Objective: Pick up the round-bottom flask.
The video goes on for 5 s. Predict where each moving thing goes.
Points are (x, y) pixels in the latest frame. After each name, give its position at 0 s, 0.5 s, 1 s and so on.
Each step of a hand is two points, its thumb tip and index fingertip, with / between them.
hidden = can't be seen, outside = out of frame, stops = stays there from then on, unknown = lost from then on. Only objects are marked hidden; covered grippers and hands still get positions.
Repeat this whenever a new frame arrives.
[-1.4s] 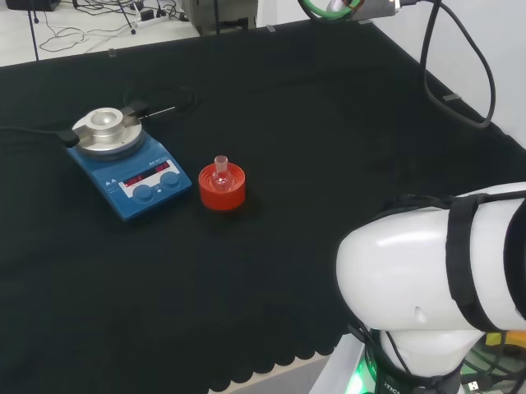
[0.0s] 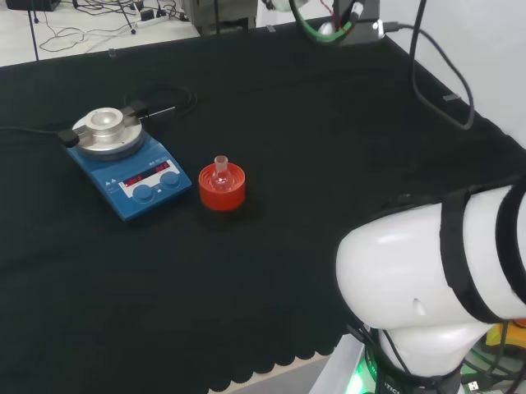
robot hand: (266, 3)/(275, 1) (257, 29)/(267, 12) (246, 78)/(254, 56) (234, 119)/(243, 95) (227, 145)/(236, 121) (216, 174)/(222, 151) (212, 177)/(220, 149) (213, 176)/(221, 148) (215, 176)/(223, 150) (217, 176)/(223, 152) (216, 175)/(223, 156)

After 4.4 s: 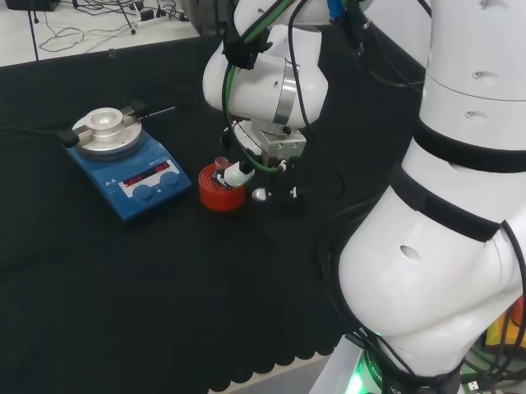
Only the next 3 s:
round-bottom glass flask: (222, 176) (222, 175) (221, 175) (220, 173) (219, 169) (214, 152) (211, 141)
robot hand: (217, 176)/(224, 152) (216, 175)/(223, 155) (215, 175)/(222, 158) (214, 173)/(221, 158) (212, 169)/(218, 154) (207, 151)/(212, 136) (204, 140)/(209, 125)

